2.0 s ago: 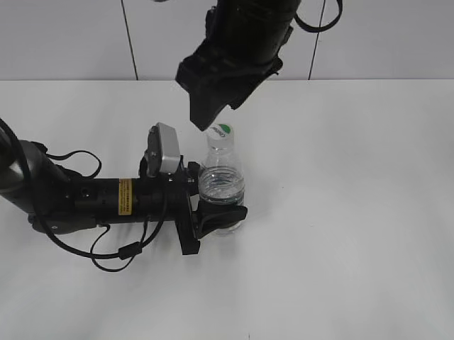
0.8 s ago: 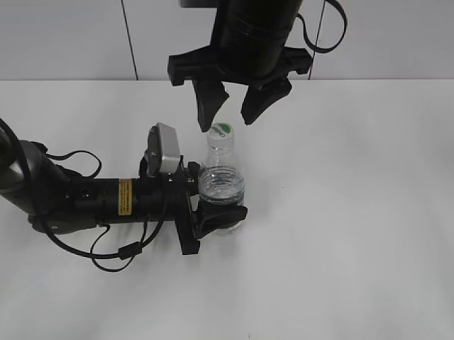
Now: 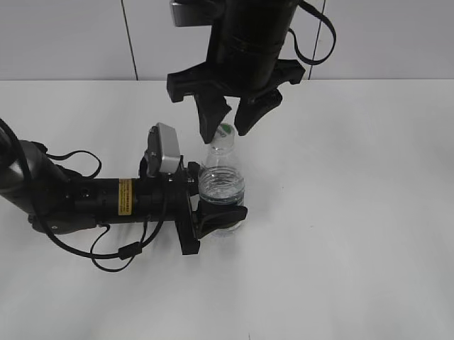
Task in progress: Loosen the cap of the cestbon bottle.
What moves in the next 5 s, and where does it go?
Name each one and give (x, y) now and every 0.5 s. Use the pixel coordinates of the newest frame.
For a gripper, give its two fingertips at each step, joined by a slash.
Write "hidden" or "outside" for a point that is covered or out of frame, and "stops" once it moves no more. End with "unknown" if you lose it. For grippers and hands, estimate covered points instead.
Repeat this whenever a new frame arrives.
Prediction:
white and green bottle cap: (221, 135) (221, 135) (221, 135) (221, 135) (221, 135) (225, 128) (276, 95) (329, 60) (382, 26) (381, 77) (367, 123)
robot's left gripper: (239, 189)/(245, 210) (239, 189)/(245, 210) (239, 189)/(245, 210) (239, 189)/(245, 210) (239, 189)/(245, 211) (239, 189)/(246, 211) (240, 191)/(246, 213) (240, 191)/(246, 213) (238, 184)/(245, 205) (237, 183)/(245, 203) (236, 181)/(244, 200)
robot's right gripper: (207, 138)/(236, 130) (211, 138)/(230, 130) (215, 141)/(224, 127) (219, 143)/(220, 125) (222, 143)/(217, 125) (231, 136)/(222, 118) (236, 123)/(225, 104) (240, 83)/(245, 63) (354, 30)/(372, 19) (393, 73)/(411, 66) (355, 125)/(371, 120)

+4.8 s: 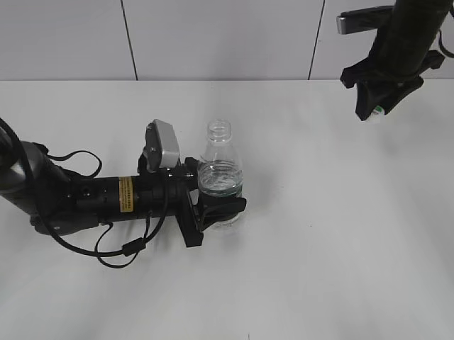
white and green bottle cap: (373, 113) (354, 145) (348, 160) (345, 164) stops
robot's left gripper: (236, 181)/(244, 201) (235, 179)/(244, 199) (235, 179)/(244, 198) (235, 179)/(244, 198) (234, 177)/(243, 195) (234, 176)/(243, 196) (232, 174)/(245, 196) (234, 153)/(247, 176) (234, 95)/(250, 119) (206, 26)/(231, 43) (95, 27)/(131, 30)
robot's right gripper: (364, 118)/(380, 113) (344, 150)/(359, 145) (341, 165)/(355, 161) (333, 168)/(362, 160) (348, 148)/(378, 137) (359, 121)/(390, 110) (363, 119)/(394, 107) (364, 121)/(396, 109) (364, 121)/(396, 110) (367, 128)/(399, 117) (372, 126)/(405, 115)

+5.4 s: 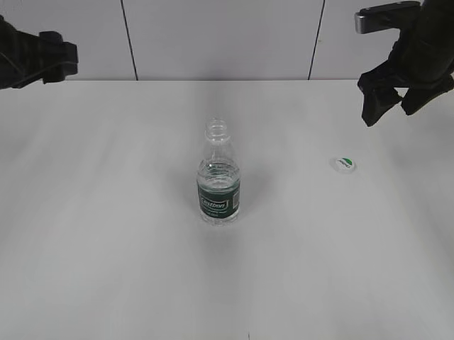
robot's left gripper: (31, 64)/(70, 61) outside/(0, 99) outside outside outside stops
robot's right gripper: (372, 123)/(405, 112) (372, 123)/(405, 112) (373, 121)/(406, 110) (375, 114)/(409, 103) (389, 84)/(425, 72) (398, 67)/(436, 55) (405, 58)/(444, 46) outside outside outside outside

